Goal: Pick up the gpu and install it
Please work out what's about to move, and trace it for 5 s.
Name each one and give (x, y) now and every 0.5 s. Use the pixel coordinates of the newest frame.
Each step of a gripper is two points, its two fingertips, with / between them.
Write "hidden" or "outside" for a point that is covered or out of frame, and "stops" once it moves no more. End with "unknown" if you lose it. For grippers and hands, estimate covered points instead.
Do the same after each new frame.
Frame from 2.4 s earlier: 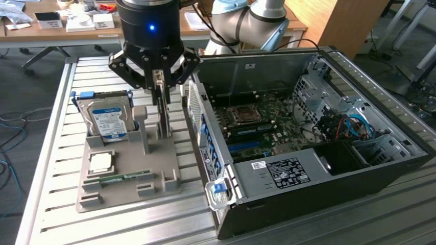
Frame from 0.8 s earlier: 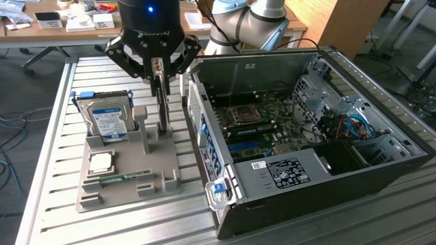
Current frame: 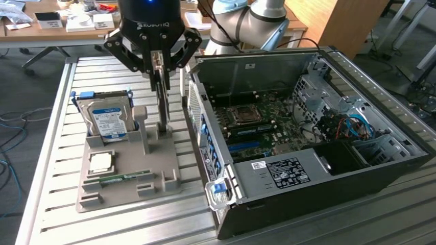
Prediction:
graphics card with black fan: (161, 87) (160, 84) (160, 82) (160, 82) (160, 81) (160, 79) stops

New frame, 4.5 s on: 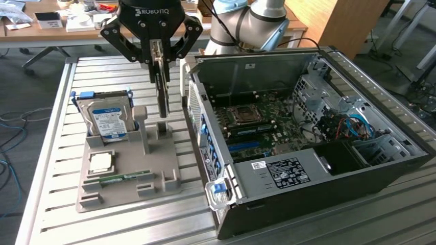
graphics card with black fan: (160, 78) (162, 78) (165, 77) (168, 77) (171, 77) (175, 77) (178, 76) (181, 76) (186, 76) (190, 75) (194, 75)
gripper: (165, 80)/(155, 81) (167, 80)/(156, 80) (170, 79)/(160, 80) (173, 79)/(163, 80) (175, 79)/(165, 80) (178, 79)/(168, 79) (181, 78)/(171, 79) (185, 78)/(175, 79) (189, 77)/(179, 78) (194, 77)/(184, 78) (198, 76)/(189, 77)

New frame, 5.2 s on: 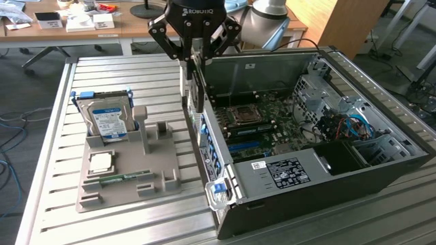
graphics card with black fan: (196, 75) (203, 74) (211, 74) (219, 73) (227, 73) (235, 72) (243, 71) (250, 70) (258, 70) (266, 69) (272, 68)
gripper: (200, 76)/(190, 77) (206, 76)/(196, 76) (213, 75)/(204, 76) (222, 74)/(213, 75) (231, 73)/(222, 73) (239, 72)/(230, 72) (247, 71)/(238, 71) (253, 70)/(245, 70) (261, 69)/(253, 69) (269, 68)/(261, 69) (277, 67)/(269, 68)

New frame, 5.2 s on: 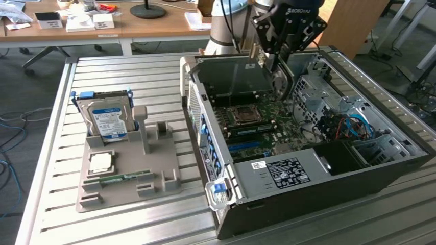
graphics card with black fan: (275, 67) (283, 67) (289, 66) (294, 65) (299, 64) (303, 64) (305, 64) (309, 63) (314, 62) (318, 61) (320, 61)
gripper: (280, 67)/(272, 67) (288, 66)/(281, 66) (296, 65)/(288, 66) (303, 64)/(296, 65) (307, 64)/(300, 64) (308, 64)/(301, 64) (310, 64)/(302, 64) (315, 63)/(308, 64) (321, 63)/(314, 63) (326, 62)/(319, 63) (328, 62)/(321, 62)

